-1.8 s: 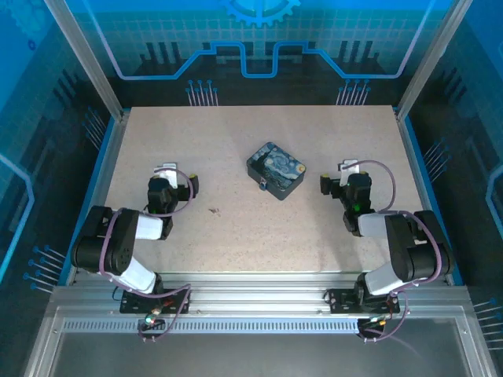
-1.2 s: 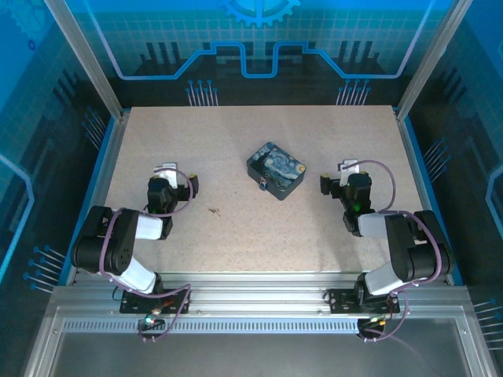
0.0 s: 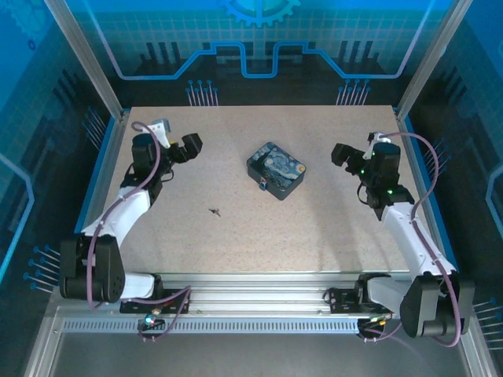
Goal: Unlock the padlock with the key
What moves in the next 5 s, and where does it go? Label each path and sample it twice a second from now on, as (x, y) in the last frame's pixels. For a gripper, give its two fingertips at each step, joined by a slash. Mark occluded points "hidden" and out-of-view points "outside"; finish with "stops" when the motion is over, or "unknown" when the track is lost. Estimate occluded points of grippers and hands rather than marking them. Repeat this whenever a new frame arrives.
Starry Night tin box: (276, 170) (277, 171) (278, 172) (280, 174) (285, 179) (288, 180) (285, 182) (277, 184) (270, 186) stops
small blue padlock: (263, 186) (264, 187) (265, 188) (269, 191) (279, 198) (282, 200) (281, 201) (275, 204) (269, 207) stops
robot's left gripper: (175, 143)/(197, 137) (224, 138)/(244, 134) (243, 150)/(261, 147) (253, 168)/(268, 166) (259, 175)/(272, 174) (258, 181)/(272, 179) (260, 172)/(274, 170) (243, 187)/(257, 185) (241, 187)/(255, 184) (231, 184)/(247, 180) (213, 195)/(228, 191)
robot's right gripper: (339, 148)/(364, 157) (324, 170)/(345, 182) (319, 182)/(339, 195) (314, 187)/(334, 199) (308, 177)/(327, 188) (303, 170)/(319, 180) (296, 170)/(313, 179) (276, 173)/(293, 178) (274, 175)/(292, 180) (277, 175)/(298, 180) (280, 174)/(301, 177)

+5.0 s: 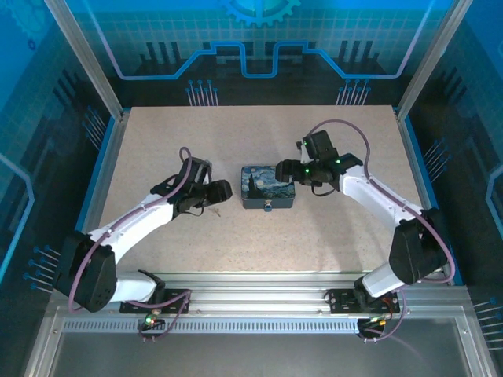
small silver key: (215, 211) hidden (215, 211) hidden hidden hidden (251, 179) (251, 179) (251, 179) hidden hidden
robot's left gripper: (212, 196)/(228, 191) (210, 214)/(221, 209) (211, 211)/(221, 206) (212, 214)/(218, 211) (214, 208)/(214, 208) (224, 178)/(224, 178) (246, 174)/(247, 174) (248, 174)/(248, 174) (249, 174)/(250, 173) (251, 172)/(251, 172) (233, 176)/(248, 168)
robot's right gripper: (279, 174)/(301, 177) (283, 187)/(305, 189) (287, 190)/(309, 192) (290, 189)/(312, 192) (292, 189)/(314, 193) (284, 184)/(298, 185) (260, 184)/(269, 181) (252, 184)/(261, 181) (253, 180)/(260, 178) (256, 176)/(256, 176) (262, 176)/(262, 176)

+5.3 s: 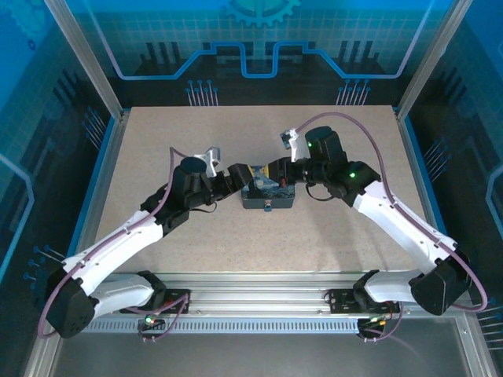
robot's left gripper: (238, 181)/(252, 172) (254, 170)/(261, 162) (259, 165)/(262, 159) (260, 164)/(262, 160) (263, 170)/(265, 164) (263, 169)/(264, 162) (261, 166)/(260, 159) stops
robot's right gripper: (267, 170)/(267, 170) (266, 168)/(266, 168) (262, 163)/(262, 163) (267, 164)/(268, 164) (268, 161)/(268, 161) (264, 157)/(265, 157) (260, 157)/(260, 157) (261, 163)/(262, 163) (262, 169)/(262, 169) (259, 168)/(259, 168) (260, 163)/(260, 164)

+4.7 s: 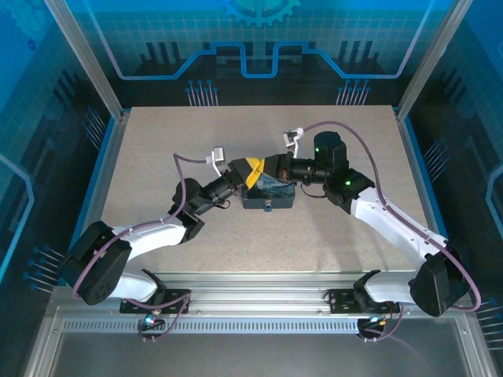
robot's right gripper: (258, 166)/(258, 166) (262, 163)/(263, 163) (266, 163)/(266, 163) (267, 163)/(268, 164) (271, 167)/(271, 167) (274, 166)/(274, 166) (274, 165)/(274, 165) (265, 168)/(265, 168) (271, 162)/(271, 162) (273, 162)/(273, 163) (278, 163)/(278, 163)

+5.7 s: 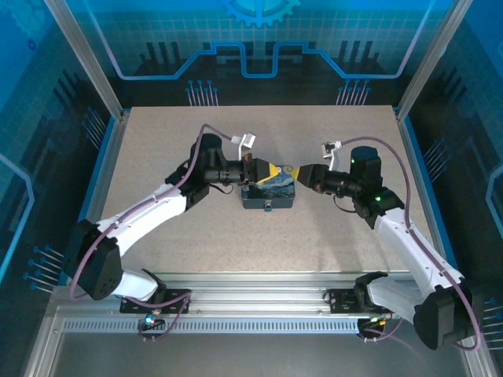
small silver key: (280, 170) (275, 188) (276, 188) (273, 187) (271, 185) (275, 179) (267, 173) (268, 170) (269, 170) (270, 172) (271, 175)
robot's left gripper: (276, 172)/(277, 172) (271, 186)/(271, 186) (271, 187)/(271, 187) (271, 187)/(271, 187) (263, 186)/(268, 186) (249, 177)/(256, 175) (255, 168)/(259, 165) (265, 165)/(266, 163) (266, 165)/(266, 165) (269, 168)/(269, 168) (270, 170)/(270, 170)
robot's right gripper: (293, 173)/(296, 174) (290, 170)/(292, 171) (277, 181)/(277, 180) (274, 185)/(274, 185) (276, 182)/(276, 182) (280, 178)/(281, 177) (274, 172)/(274, 172) (273, 169)/(273, 169) (274, 169)/(275, 169) (279, 171)/(282, 171) (275, 175)/(277, 175)

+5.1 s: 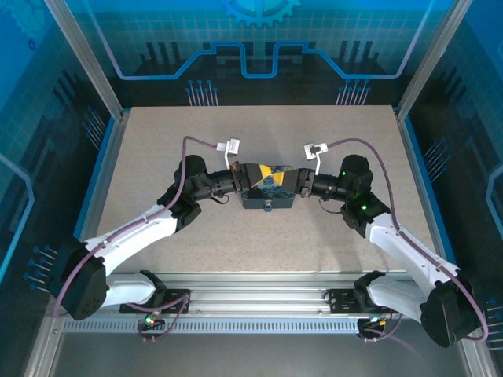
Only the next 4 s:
small silver key: (271, 175) (272, 175) (281, 174) (307, 170) (313, 174) (306, 177) hidden hidden hidden
robot's left gripper: (270, 170)/(270, 170) (270, 170)/(270, 170) (263, 176)/(270, 172) (251, 202)/(269, 201) (256, 211)/(277, 215) (251, 202)/(272, 206) (256, 208)/(276, 213) (260, 205)/(280, 212) (267, 204)/(283, 210)
robot's right gripper: (275, 176)/(276, 175) (276, 176)/(276, 176) (287, 175)/(288, 175) (310, 172)/(310, 172) (317, 175)/(317, 175) (304, 178)/(305, 178) (297, 179)/(298, 179) stops

